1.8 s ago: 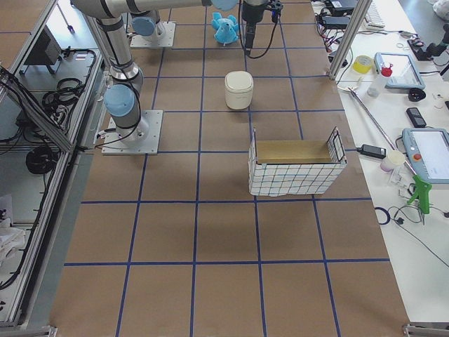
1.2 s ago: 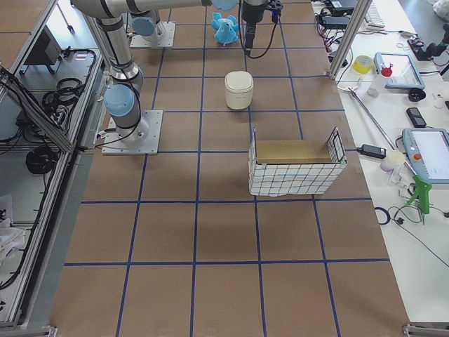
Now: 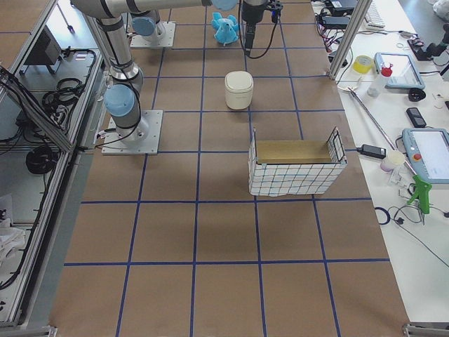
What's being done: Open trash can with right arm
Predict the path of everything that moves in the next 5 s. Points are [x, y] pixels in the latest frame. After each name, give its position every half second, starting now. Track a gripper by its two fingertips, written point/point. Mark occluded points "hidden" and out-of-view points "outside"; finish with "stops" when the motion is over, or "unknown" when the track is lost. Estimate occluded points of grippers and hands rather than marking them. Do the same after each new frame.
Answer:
black robot gripper: [248, 55]/[249, 55] [246, 50]/[247, 50] [244, 46]/[245, 46] [244, 53]/[245, 53] [242, 63]/[244, 63] [240, 70]/[241, 70] [238, 75]/[239, 75] [236, 80]/[237, 80] [236, 83]/[238, 83] stops

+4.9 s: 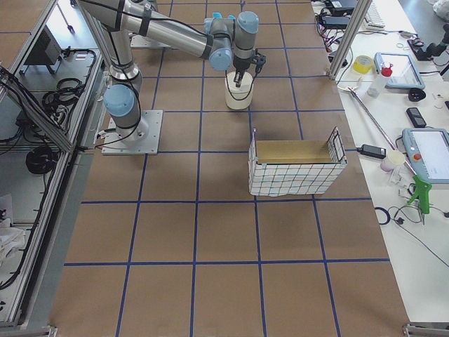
black robot gripper: [237, 87]/[239, 87] [237, 82]/[239, 82] [237, 71]/[239, 71] [237, 65]/[239, 65] [238, 61]/[239, 61] [243, 61]/[244, 61] [247, 62]/[249, 62] [245, 59]/[247, 59] stops

